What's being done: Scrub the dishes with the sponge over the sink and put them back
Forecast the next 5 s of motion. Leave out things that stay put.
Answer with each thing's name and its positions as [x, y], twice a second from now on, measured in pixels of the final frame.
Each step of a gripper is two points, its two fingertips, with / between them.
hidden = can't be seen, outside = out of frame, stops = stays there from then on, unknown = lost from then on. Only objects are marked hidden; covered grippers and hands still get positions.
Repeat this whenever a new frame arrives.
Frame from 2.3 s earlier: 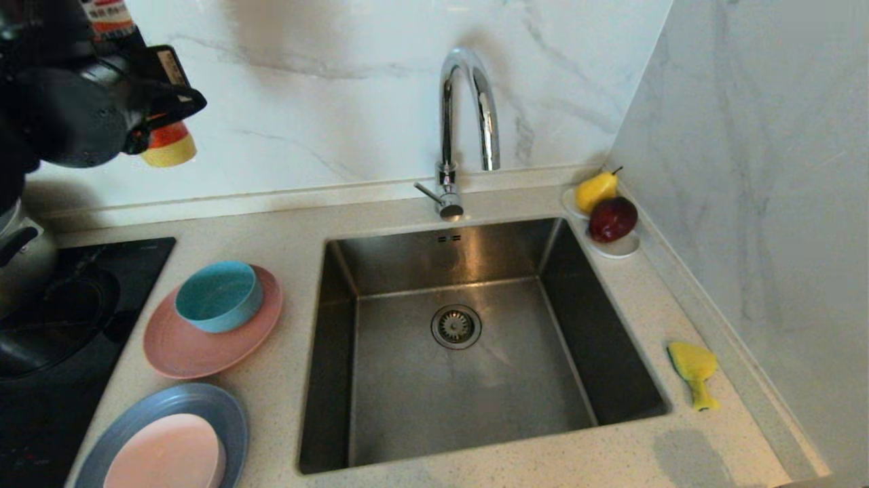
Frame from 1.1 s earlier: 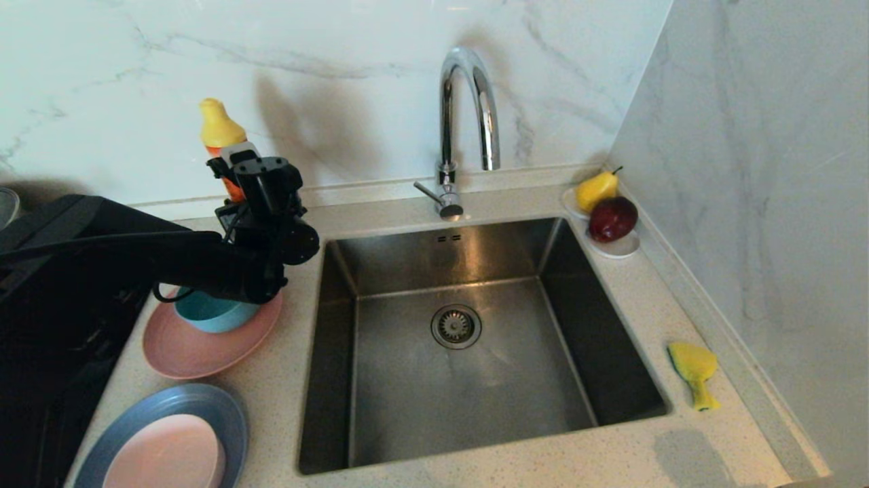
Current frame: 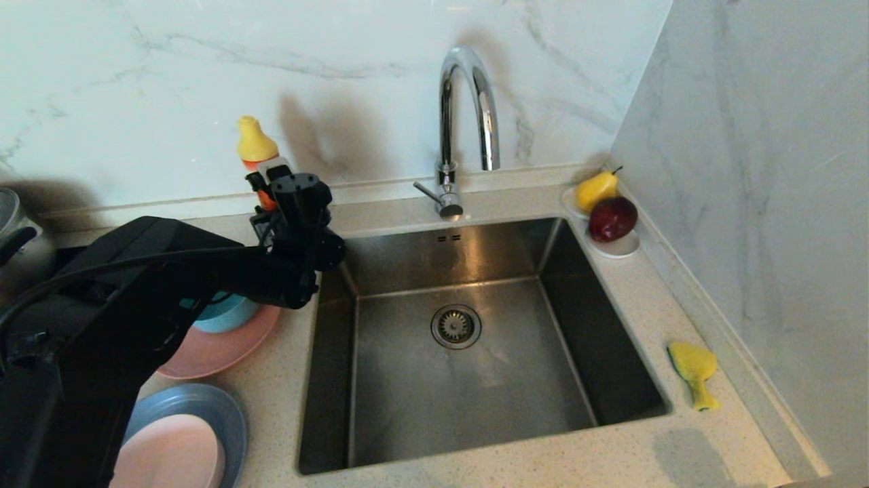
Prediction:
robot's left gripper: [256, 208]/[283, 198] [258, 215]/[284, 206] [257, 213]/[283, 204] [249, 214]/[289, 200] [243, 211]/[294, 193] [233, 195]/[290, 175] [176, 134]/[249, 111] [84, 41]/[156, 24] outside [113, 106]/[115, 106] [294, 156]/[295, 156]

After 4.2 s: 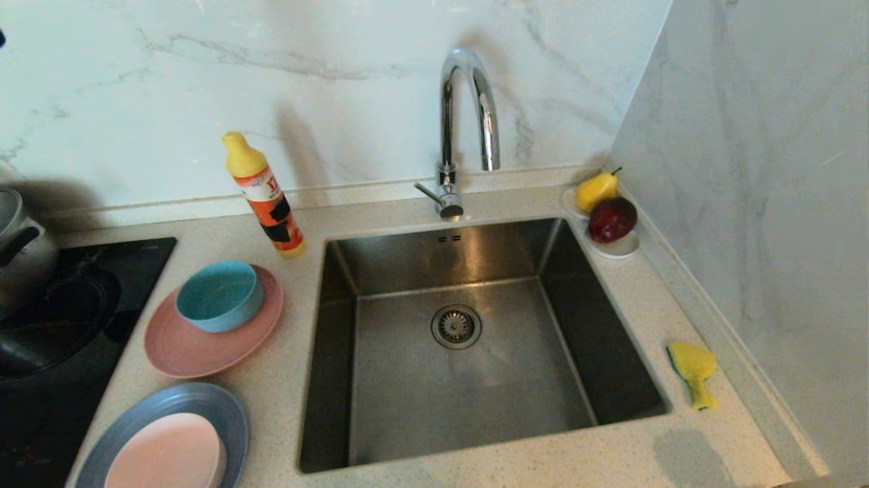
robot's left gripper: outside [201, 143]/[202, 143] [337, 160]/[338, 160] [391, 181]/[392, 181] [404, 174]/[405, 174] [411, 182]/[412, 182] [414, 191]/[414, 191] [409, 173]/[410, 173] stops

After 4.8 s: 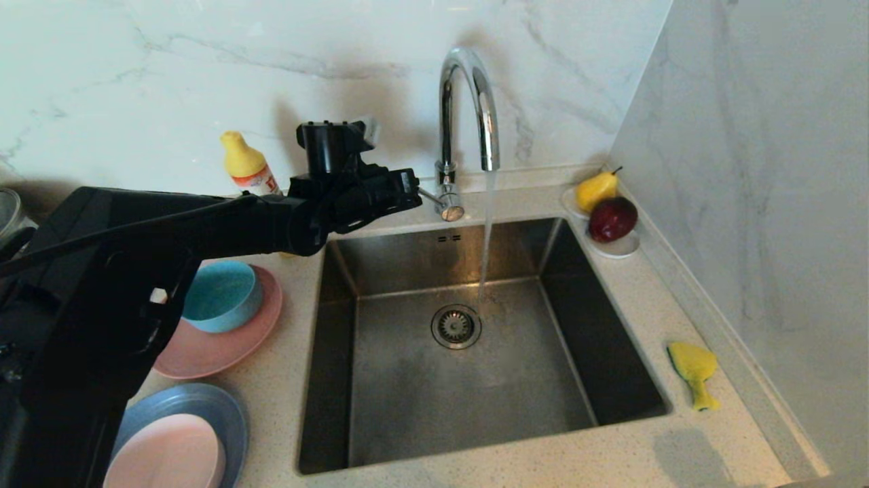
robot's left gripper: [412, 179]/[412, 179] [418, 179]/[419, 179] [415, 176]/[416, 176] [414, 178]/[415, 178] [418, 185]/[419, 185] [416, 191]/[417, 191] [400, 162]/[400, 162] [315, 56]/[316, 56] outside outside outside

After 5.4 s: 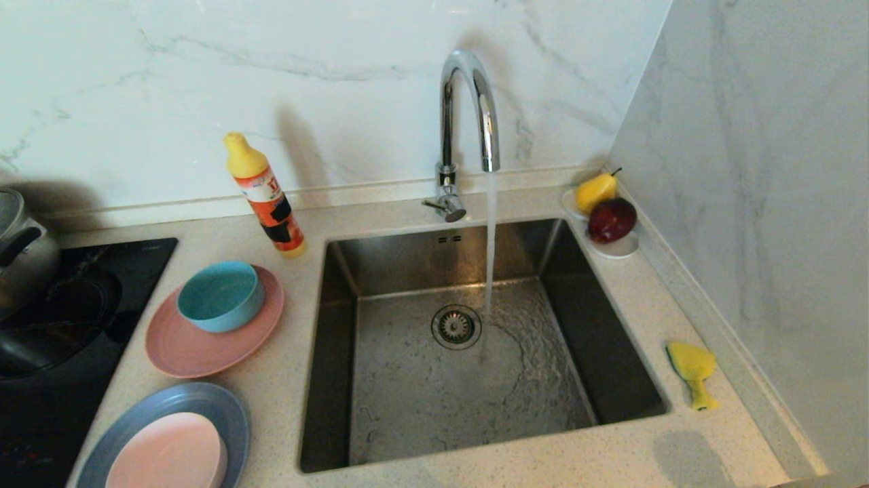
robot's right gripper: outside outside outside outside outside outside [800, 378]/[802, 378] [747, 397]/[758, 394] [704, 420]/[754, 410] [680, 408]/[741, 397] [678, 382]/[743, 376]

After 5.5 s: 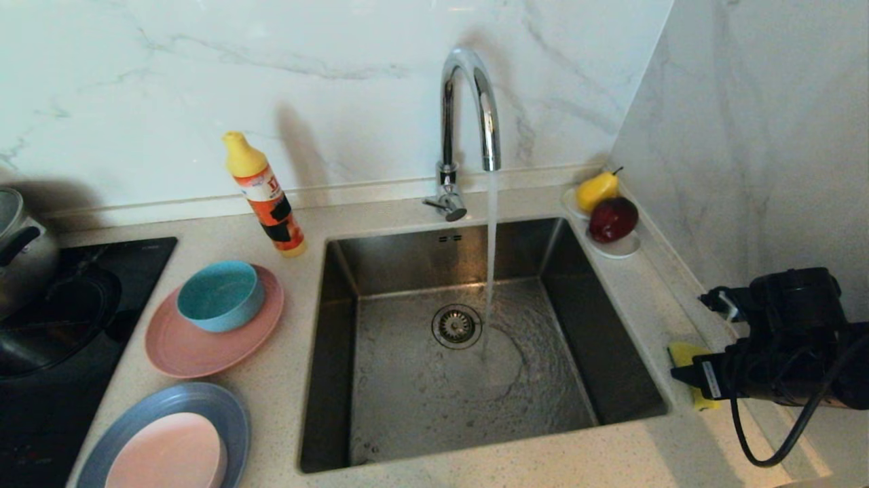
robot's right gripper: [687, 378]/[738, 375] [713, 380]/[715, 380] [711, 376]/[713, 376] [707, 376]/[708, 376] [706, 374]/[707, 374] [685, 374]/[723, 366] [679, 371]/[734, 359] [679, 379]/[747, 377] [658, 384]/[729, 391] [660, 383]/[733, 392] [663, 378]/[735, 389]

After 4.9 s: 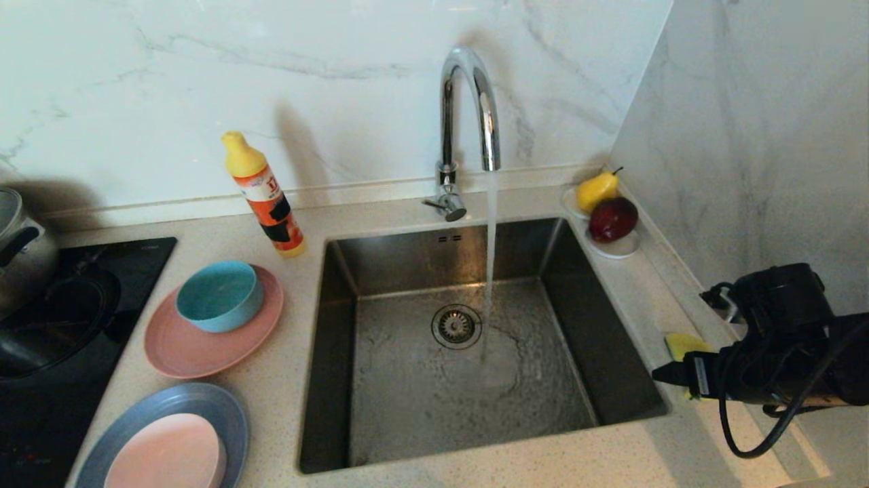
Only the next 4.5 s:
yellow and green sponge: [693, 365] [693, 365] [691, 363] [686, 356] [674, 360] [662, 365] [654, 371] [655, 379] [653, 380] [646, 375]
robot's right gripper: [663, 378]/[735, 388] [678, 379]/[718, 385] [697, 383]/[698, 383] [693, 374]/[695, 374] [671, 373]/[673, 372] [666, 387]/[668, 387] [663, 390]/[665, 390] [660, 398]/[661, 398] [664, 402]/[665, 402] [657, 395]/[659, 394]

